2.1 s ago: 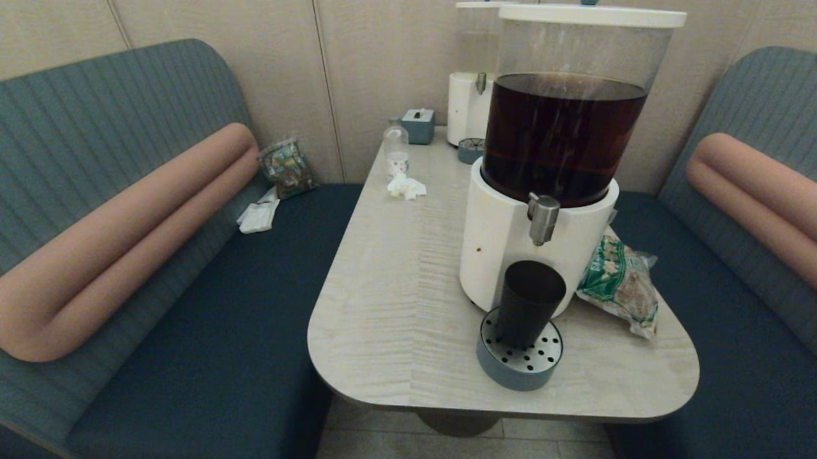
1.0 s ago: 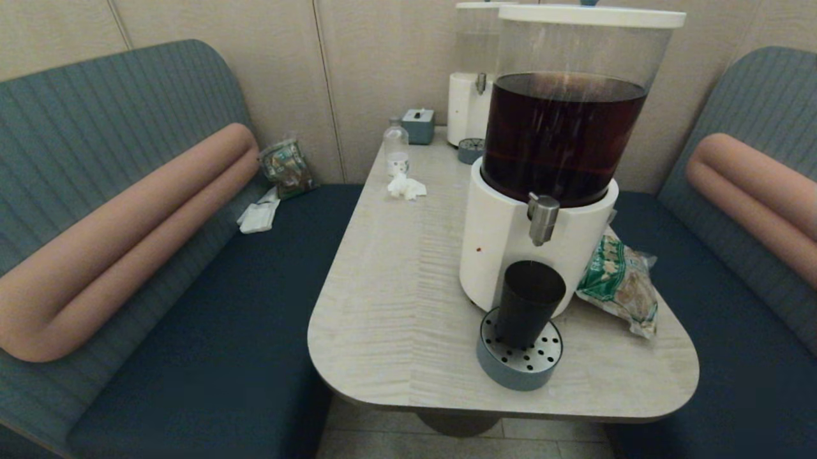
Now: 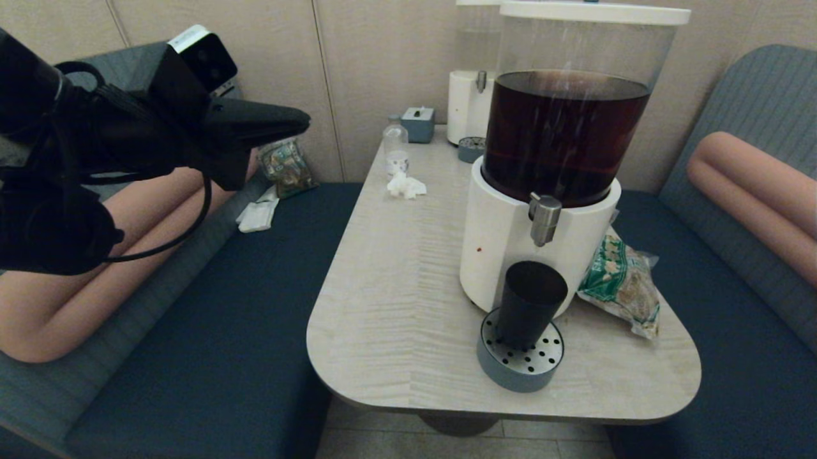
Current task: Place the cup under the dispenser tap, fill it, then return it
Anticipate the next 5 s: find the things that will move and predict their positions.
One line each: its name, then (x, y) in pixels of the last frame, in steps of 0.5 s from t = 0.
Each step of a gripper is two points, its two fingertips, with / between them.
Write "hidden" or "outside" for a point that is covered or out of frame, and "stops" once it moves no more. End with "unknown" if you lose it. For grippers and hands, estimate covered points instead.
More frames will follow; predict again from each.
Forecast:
robot's left gripper: (302, 116)/(301, 114) (315, 106)/(314, 105) outside outside outside outside (425, 122)/(424, 120) (453, 173)/(452, 172) (488, 199)/(488, 198) (514, 210)/(514, 209) (530, 212)/(530, 210)

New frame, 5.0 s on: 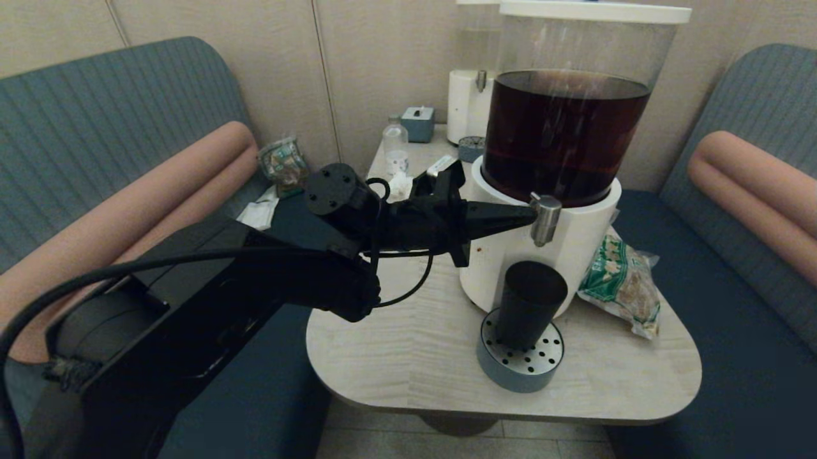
robot's left gripper: (530, 212)/(530, 210) (534, 208)/(534, 206) (532, 191)/(531, 190) (532, 200)/(532, 199) (531, 193)/(531, 192) (529, 183)/(529, 182) (530, 186)/(530, 185) (545, 201)/(545, 200) (561, 213)/(561, 212) (561, 219)/(561, 218) (542, 204)/(542, 203)

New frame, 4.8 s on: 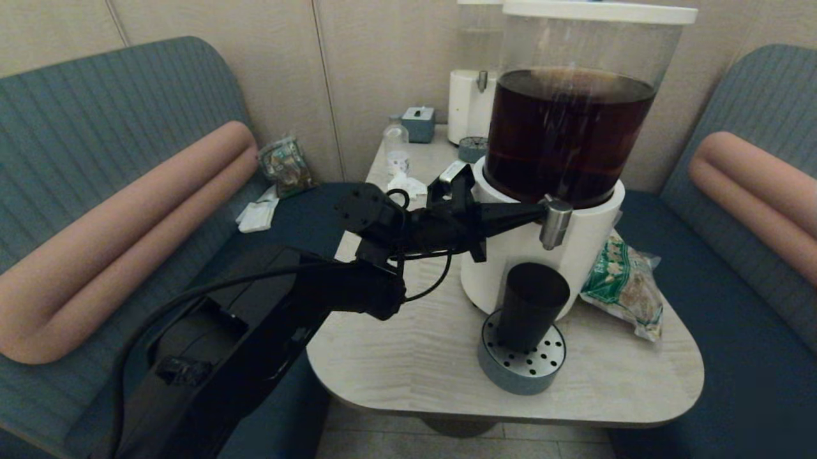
robot's left gripper: (547, 212)/(547, 211) (524, 174)/(523, 173) (304, 72)/(303, 71) outside outside outside outside outside outside outside outside

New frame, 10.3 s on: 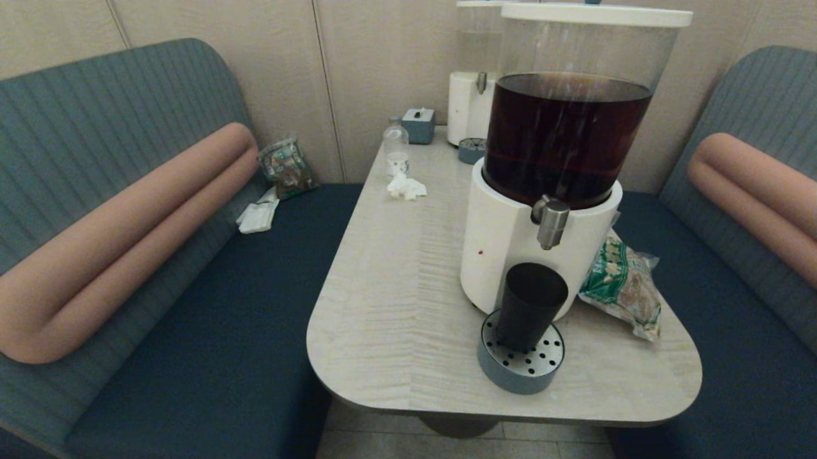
robot's left gripper: outside outside outside outside outside outside outside (140, 226)/(155, 241) (292, 266)/(297, 339) (358, 263)/(365, 329) (418, 253)/(434, 306)

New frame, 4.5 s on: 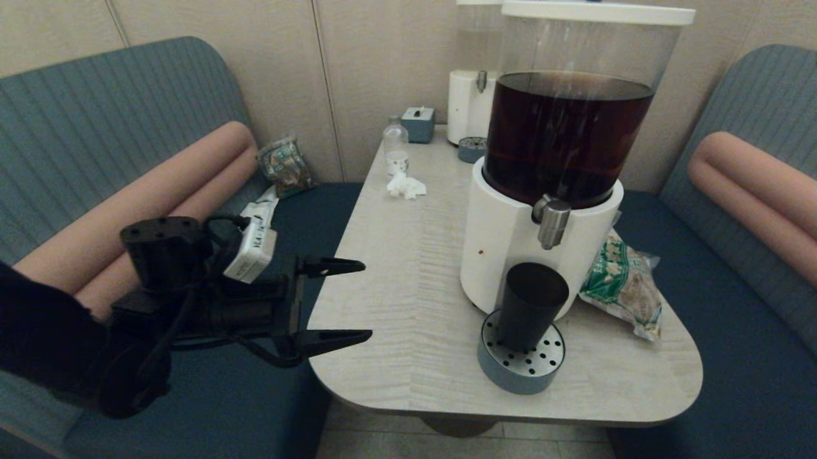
robot's left gripper: (363, 263)/(369, 328) (422, 253)/(438, 305) (471, 262)/(495, 313) (485, 260)/(511, 310) (490, 265)/(518, 315) (491, 278)/(519, 331) (507, 284)/(536, 341) (519, 287)/(549, 344) (525, 285)/(558, 339) (535, 294)/(555, 326) (532, 301)/(551, 333)

